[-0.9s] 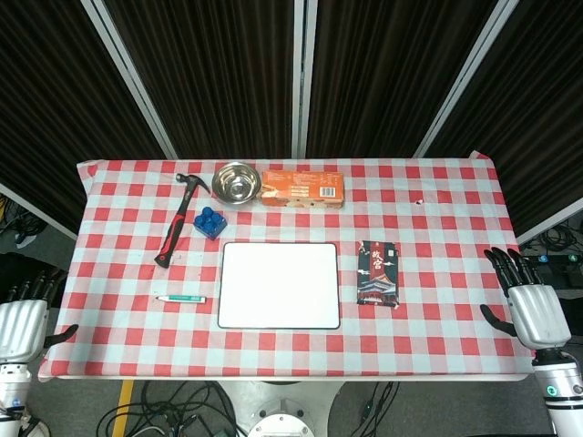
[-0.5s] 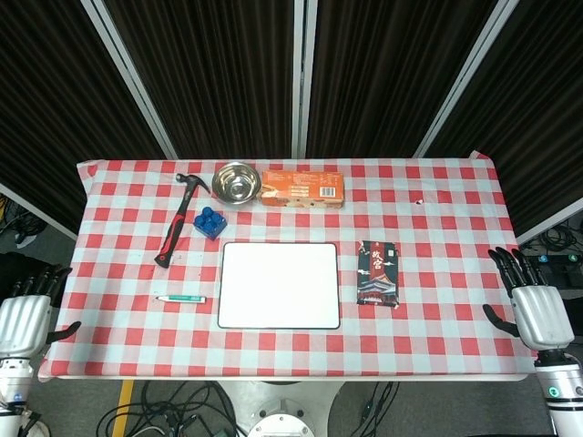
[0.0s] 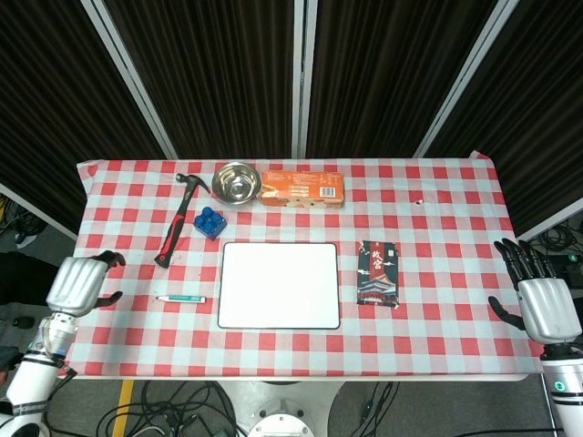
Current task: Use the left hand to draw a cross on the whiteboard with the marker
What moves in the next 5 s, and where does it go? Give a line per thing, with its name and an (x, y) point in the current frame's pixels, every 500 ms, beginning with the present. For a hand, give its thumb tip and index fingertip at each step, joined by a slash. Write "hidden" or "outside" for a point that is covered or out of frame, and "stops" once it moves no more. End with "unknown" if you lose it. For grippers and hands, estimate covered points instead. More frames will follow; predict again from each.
green and white marker: (181, 299) (181, 299) (181, 299) (181, 299) (181, 299) (184, 297) (217, 279) (241, 273) (248, 277) (255, 280) (275, 281)
left robot hand: (121, 293)/(123, 264) (173, 299)/(180, 276) (185, 301)/(191, 282) (190, 302)/(196, 287) (190, 302)/(197, 289) (192, 301)/(198, 286) (225, 282)/(221, 271) (249, 277)/(242, 267) (257, 280)/(250, 270) (263, 284)/(257, 274) (283, 285)/(277, 276)
right robot hand: (490, 298)/(495, 242) (495, 301)/(501, 244) (497, 302)/(503, 245) (498, 303)/(505, 247) (499, 303)/(507, 248) (497, 304)/(505, 248) (499, 304)/(505, 248) (498, 306)/(504, 249) (496, 307)/(503, 250) (497, 307)/(503, 251) (503, 308)/(510, 252)

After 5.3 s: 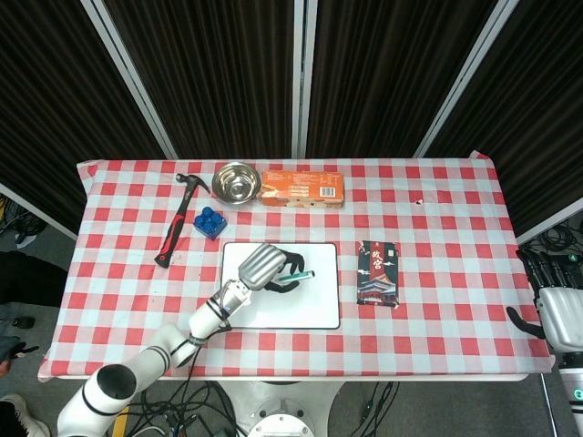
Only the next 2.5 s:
green and white marker: (291, 279) (267, 276) (264, 290) (269, 289) (268, 277) (232, 266)
left robot hand: (298, 283)/(291, 273) (276, 280)/(269, 270) (272, 293)/(264, 285) (276, 291)/(269, 283) (276, 280)/(268, 272) (240, 270)/(232, 262)
right robot hand: (508, 308)/(516, 251) (502, 307)/(508, 251) (498, 307)/(503, 251) stops

